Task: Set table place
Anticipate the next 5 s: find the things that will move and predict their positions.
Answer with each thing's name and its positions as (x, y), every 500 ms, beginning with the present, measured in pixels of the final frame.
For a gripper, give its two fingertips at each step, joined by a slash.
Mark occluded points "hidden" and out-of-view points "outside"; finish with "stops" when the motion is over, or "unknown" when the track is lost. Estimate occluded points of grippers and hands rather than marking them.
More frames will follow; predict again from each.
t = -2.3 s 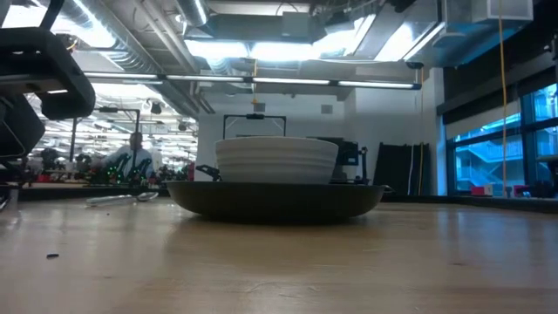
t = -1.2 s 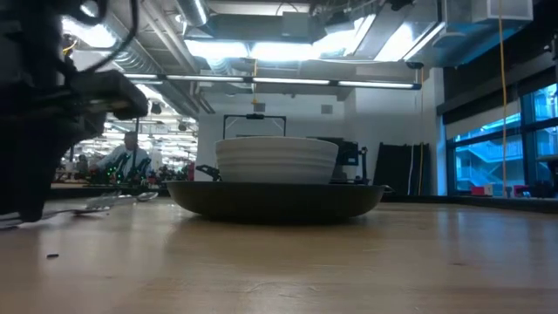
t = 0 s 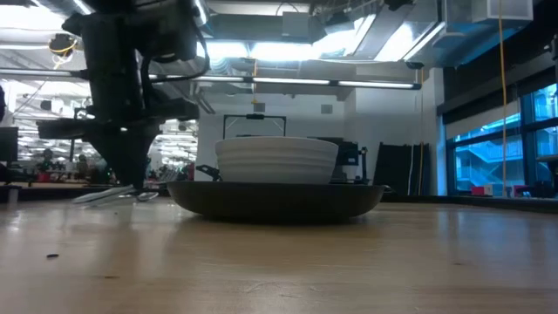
silver fork: (117, 193) (126, 191) (130, 205) stops
silver spoon: (123, 199) (123, 199) (123, 199) (123, 199) (123, 199) (123, 199) (123, 199) (123, 199) (120, 194) (113, 183) (106, 172)
robot's left gripper: (135, 189)/(136, 189) (143, 190)/(144, 190) (145, 208)/(146, 207) (142, 208)/(151, 207) (140, 208)/(150, 206) (142, 188)/(151, 187) (98, 161)/(107, 162) (119, 178)/(126, 179) (116, 201)/(123, 202) (123, 206)/(123, 206) (109, 175)/(109, 175)

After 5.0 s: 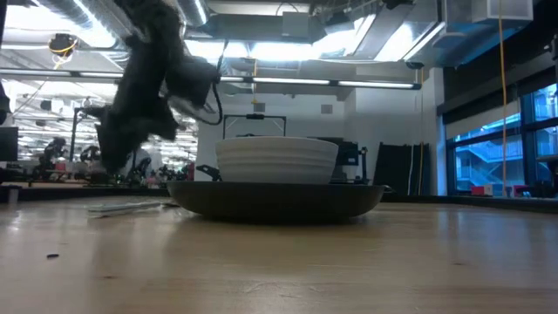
silver spoon: (106, 172) (154, 76) (152, 42) (164, 60) (186, 89) (201, 114) (213, 126) (221, 138) (224, 145) stops
robot's left gripper: (109, 175)/(109, 175) (158, 83)/(158, 83) (147, 28)/(147, 28) (148, 87)/(148, 87) (220, 79)/(220, 79) (217, 124)/(217, 124) (220, 132)/(220, 131) (223, 135)/(223, 133) (226, 137)/(226, 135) (236, 137)/(237, 135) (282, 34)/(283, 32)

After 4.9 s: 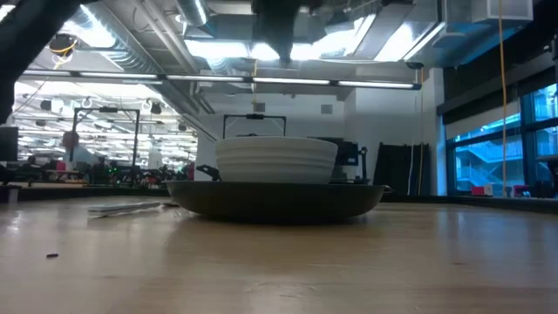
robot's left gripper: (284, 66)/(284, 65) outside outside outside outside outside outside outside outside outside outside
robot's right gripper: outside/(383, 7) outside outside outside outside outside outside outside outside/(450, 3) stops

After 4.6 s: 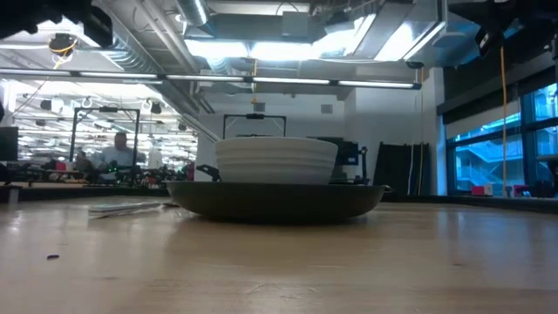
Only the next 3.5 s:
robot's left gripper: outside (117, 2)/outside (125, 10)/(122, 7) stops

